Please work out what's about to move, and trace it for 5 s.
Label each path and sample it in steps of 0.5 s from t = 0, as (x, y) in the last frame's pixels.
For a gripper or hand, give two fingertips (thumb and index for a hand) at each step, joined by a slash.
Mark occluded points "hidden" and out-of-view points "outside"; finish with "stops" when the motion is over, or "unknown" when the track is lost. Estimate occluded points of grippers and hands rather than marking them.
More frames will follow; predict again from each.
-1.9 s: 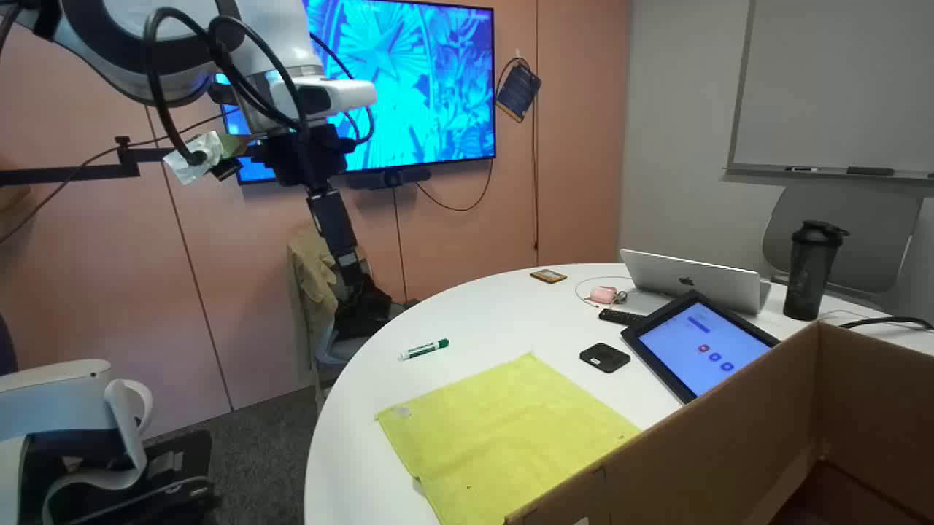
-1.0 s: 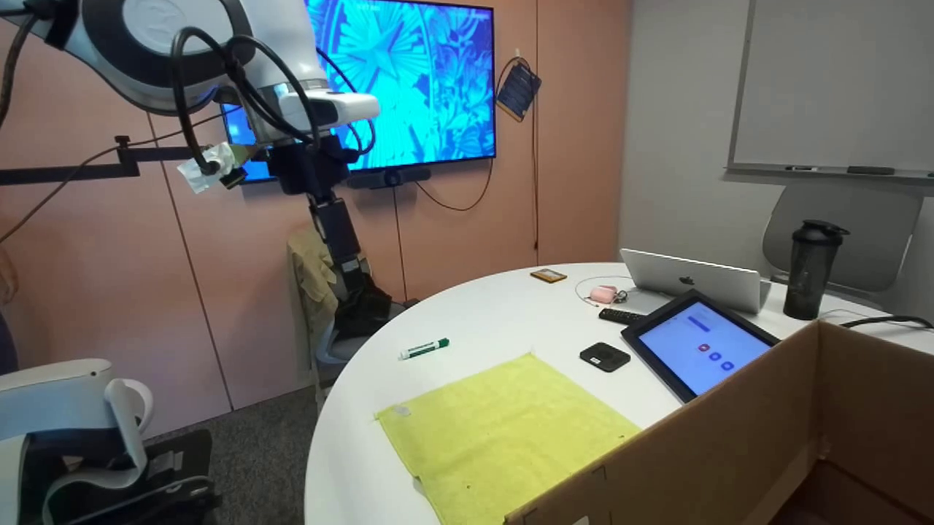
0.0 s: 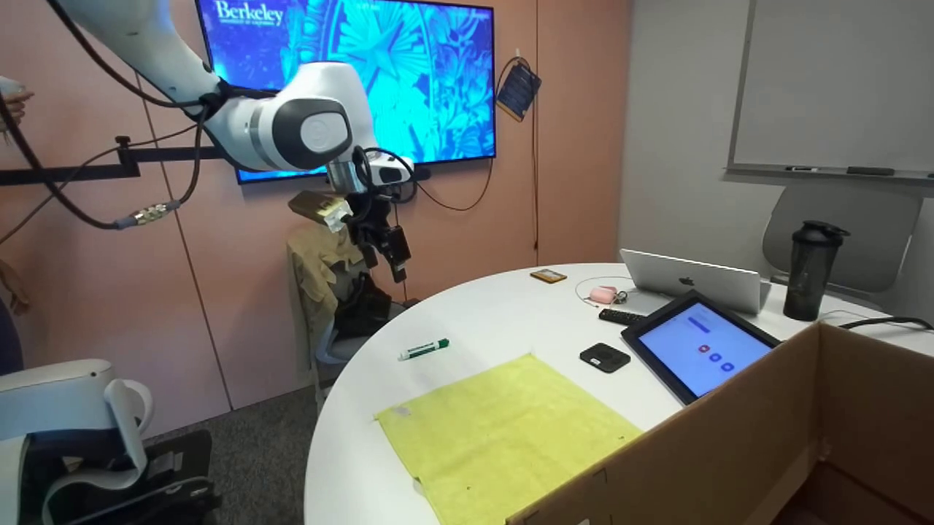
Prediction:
hand on the left: (26, 302)/(19, 314) (20, 302)/(13, 314) (11, 300)/(5, 312) (5, 298)/(2, 309) (8, 298)/(3, 309) (9, 297)/(3, 309) (9, 296)/(3, 309) (9, 296)/(3, 309) stops
hand on the right: (17, 89)/(34, 93) (52, 121)/(72, 124) (78, 148)/(98, 155) (86, 164)/(101, 184) (93, 170)/(111, 185) (100, 177)/(121, 184) (101, 183)/(120, 191) (96, 185)/(112, 197) outside outside outside
gripper: (401, 279)/(375, 267) (384, 287)/(359, 275) (388, 306)/(368, 293) (408, 325)/(388, 311) (413, 335)/(394, 320) (425, 347)/(405, 333) (435, 353)/(416, 340) (437, 354)/(420, 342) (435, 350)/(429, 346) (438, 350)/(434, 347) (449, 339)/(445, 336)

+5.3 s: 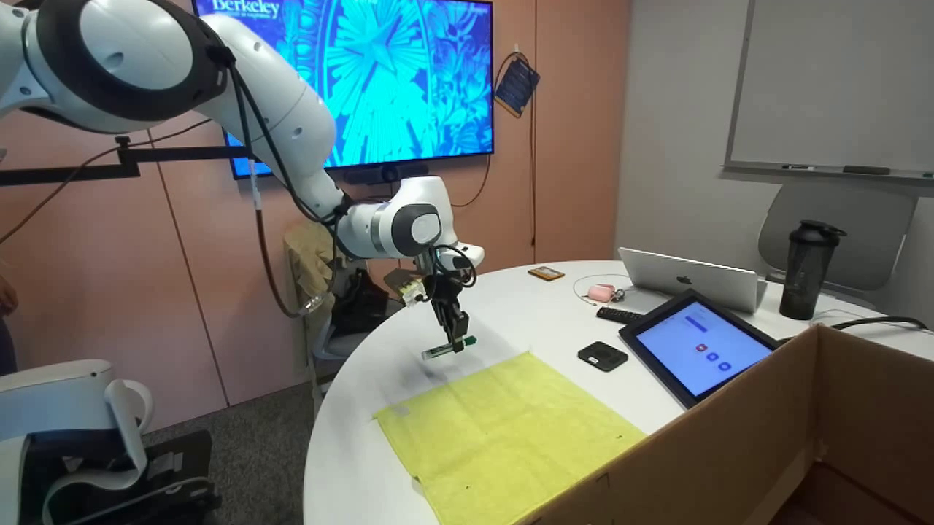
green and white marker: (448, 349) (478, 377) (499, 404) (506, 417) (509, 423) stops
hand on the right: outside (4, 172)/(13, 179) (14, 192)/(29, 199) outside outside outside outside outside outside outside outside
gripper: (460, 350)/(456, 347) (489, 381)/(485, 377) (513, 408)/(509, 403) (522, 430)/(516, 422) (532, 435)/(514, 412) (518, 458)/(503, 426) (471, 519)/(469, 471) outside/(467, 489) outside/(454, 487) outside/(459, 500) outside/(466, 501)

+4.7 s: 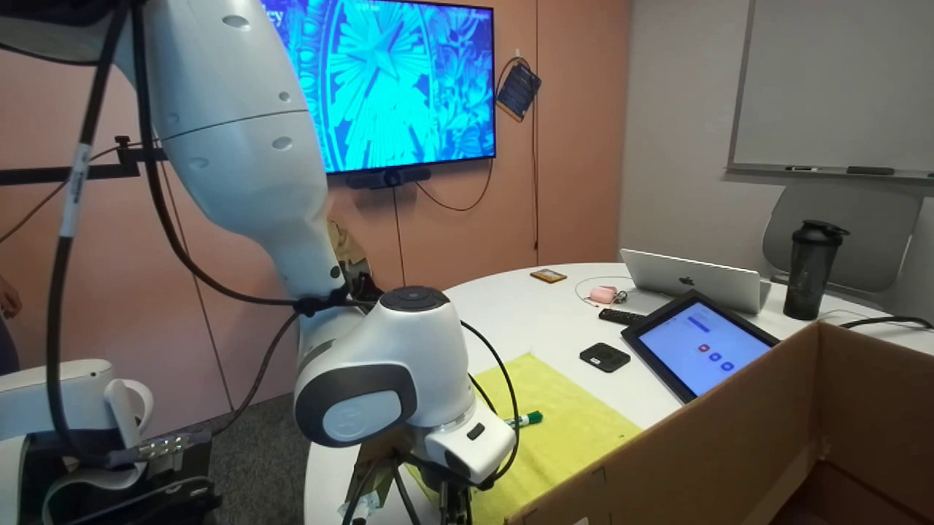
yellow cloth: (504, 437) (504, 437) (505, 437) (505, 437) (505, 434) (503, 424) (491, 415) (471, 412) (463, 411) stops
hand on the left: (20, 303)/(13, 316) (19, 304)/(12, 318) (18, 306)/(11, 319) (17, 307)/(10, 320) (17, 307)/(10, 322) (19, 308)/(11, 321) (21, 307)/(12, 320) (22, 306)/(13, 319) (22, 306)/(14, 319) (25, 307)/(19, 320) (58, 302)/(53, 315)
hand on the right: outside outside outside outside outside outside outside outside outside (4, 137)/(17, 141) (21, 131)/(39, 135)
gripper: outside/(463, 502) outside/(467, 501) outside/(474, 507) (475, 513)/(474, 506) (474, 507)/(472, 500) (468, 467)/(466, 461) (443, 431)/(440, 428) (410, 430)/(407, 427) (398, 425)/(394, 420) (405, 407)/(390, 390) (421, 369)/(401, 350)

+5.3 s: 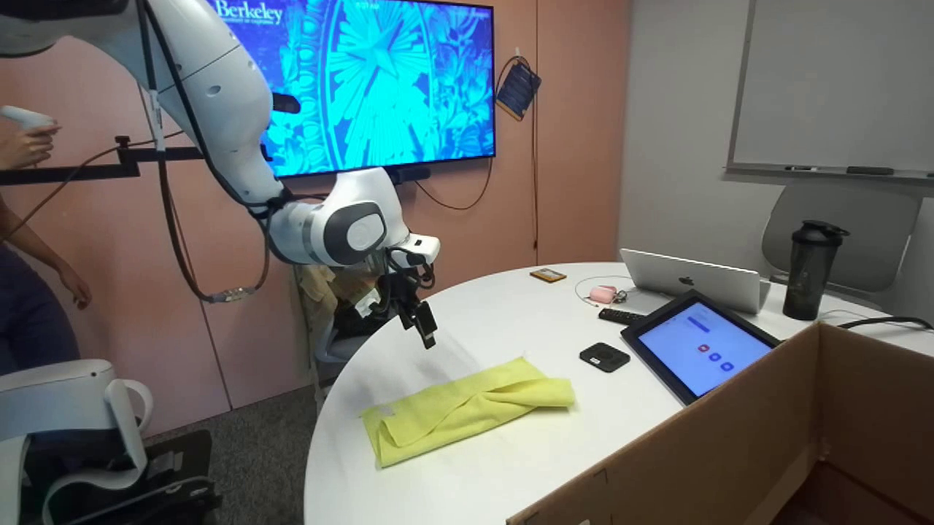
hand on the right: (38, 125)/(60, 128) (79, 161)/(98, 180) (83, 166)/(101, 185) (66, 174)/(83, 187) (42, 182)/(60, 191) (49, 185)/(69, 192) (46, 183)/(65, 190) (37, 180)/(55, 187) (33, 178)/(50, 187) outside (48, 150)/(73, 159)
gripper: (431, 344)/(410, 327) (470, 330)/(449, 315) (519, 362)/(497, 344) (533, 373)/(508, 355) (528, 376)/(502, 359) (527, 384)/(500, 366) (529, 394)/(503, 375) (526, 391)/(511, 380) (521, 386)/(520, 385) (521, 383)/(521, 383) (504, 346)/(503, 346)

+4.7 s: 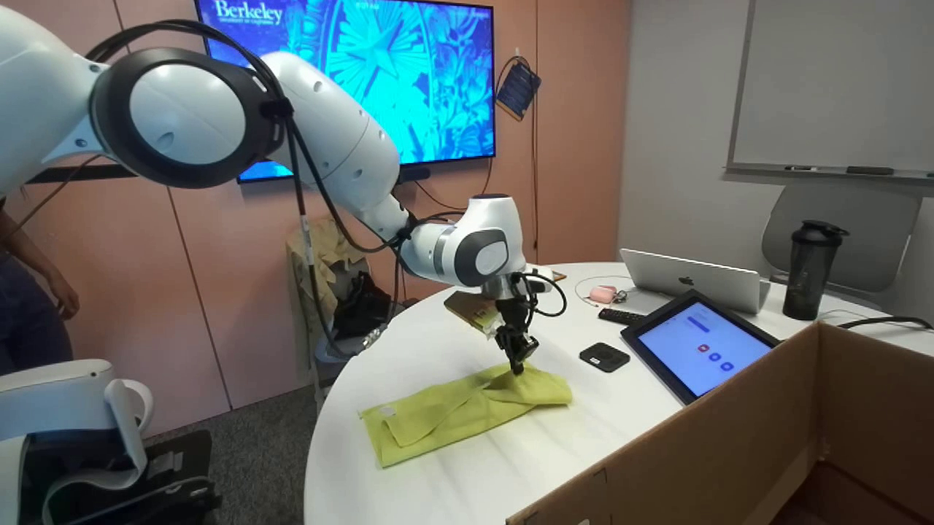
hand on the right: outside (49, 151)/(73, 161) (55, 166)/(73, 184) (70, 172)/(90, 186) (85, 177)/(107, 189) (99, 182)/(123, 191) outside outside outside outside outside
gripper: (519, 373)/(518, 373) (493, 339)/(492, 339) (475, 352)/(472, 350) (491, 355)/(471, 344) (520, 345)/(482, 335) (539, 359)/(495, 355) (550, 378)/(507, 375) (573, 379)/(529, 376) (578, 386)/(534, 381) (566, 391)/(538, 387) (557, 387)/(554, 387)

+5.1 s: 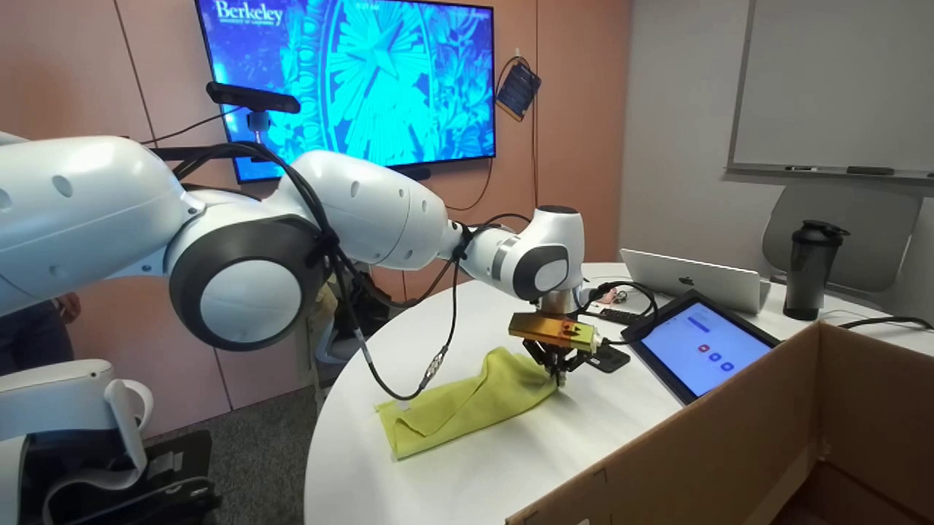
yellow cloth: (470, 401) (477, 400) (469, 404) (460, 408) (451, 413) (427, 415) stops
hand on the left: (79, 309)/(70, 322) (83, 309)/(74, 322) (86, 311)/(78, 325) (89, 313)/(81, 327) (92, 315)/(85, 330) (97, 316)/(90, 331) (101, 314)/(94, 329) (103, 311)/(97, 326) (116, 303)/(110, 319) (87, 305)/(82, 320) (44, 305)/(38, 320)
gripper: (559, 385)/(556, 384) (565, 362)/(563, 362) (551, 376)/(548, 376) (532, 390)/(530, 389) (490, 394)/(488, 394) (436, 418)/(433, 418) (434, 416)/(431, 416) (443, 415)/(432, 415) (432, 390)/(400, 386) (398, 360)/(365, 351) (363, 381)/(335, 372)

